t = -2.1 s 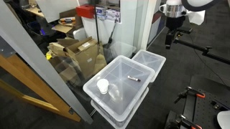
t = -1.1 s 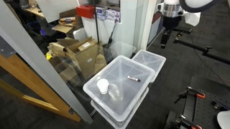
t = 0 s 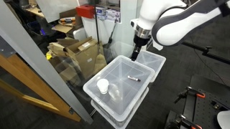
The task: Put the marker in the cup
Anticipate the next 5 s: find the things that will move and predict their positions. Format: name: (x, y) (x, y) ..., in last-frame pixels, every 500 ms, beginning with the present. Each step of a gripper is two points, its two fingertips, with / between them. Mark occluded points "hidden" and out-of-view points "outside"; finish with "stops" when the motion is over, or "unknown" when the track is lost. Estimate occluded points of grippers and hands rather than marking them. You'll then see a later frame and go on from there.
gripper: (136, 50)/(133, 60) (136, 56)/(133, 66) (136, 57)/(133, 66) (134, 59)/(133, 69) (135, 64)/(135, 73) (135, 70)/(135, 78) (136, 72)/(135, 80) (135, 72)/(132, 79) (135, 73)/(132, 80) (135, 74)/(132, 80) (135, 75)/(131, 81)

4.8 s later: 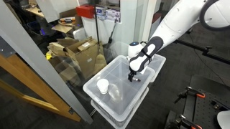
black and white marker: (134, 78) (134, 79) (134, 79) (133, 78) (133, 77) (136, 75) (138, 74) (138, 72) (138, 71) (136, 68) (135, 66)
gripper: (135, 75)/(131, 81) (134, 77)/(132, 81) (133, 78)/(132, 79) (132, 77)/(131, 79) (132, 76)/(131, 78) (135, 74)/(134, 76) (137, 72)/(135, 73) (137, 70)/(136, 71) (138, 67)/(136, 69) (138, 64)/(136, 65) (137, 63)/(134, 64)

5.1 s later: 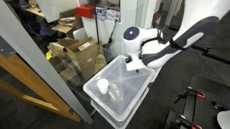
black and white marker: (135, 66) hidden hidden hidden hidden (115, 68) (109, 71) (105, 73) (103, 75) (102, 76) (102, 78)
gripper: (137, 63)/(134, 64) (133, 66)/(131, 66) (131, 68)/(129, 68) (130, 66)/(128, 66) (125, 65)/(122, 65) (117, 66)/(115, 66) (109, 71)/(107, 71) (107, 74)/(104, 74) (104, 75)/(102, 76) (103, 76)/(101, 77) (102, 78)/(100, 78)

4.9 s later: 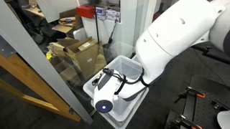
black and white marker: (102, 78) hidden hidden hidden hidden hidden hidden hidden (104, 85) stops
gripper: (103, 77)/(100, 78) (102, 79)/(99, 79) (101, 80)/(99, 80) (101, 81)/(99, 81) (103, 80)/(96, 82) (106, 79)/(95, 82) (107, 75)/(96, 77) (114, 70)/(103, 70) (124, 65)/(112, 64) (128, 64)/(117, 63) (130, 64)/(119, 66)

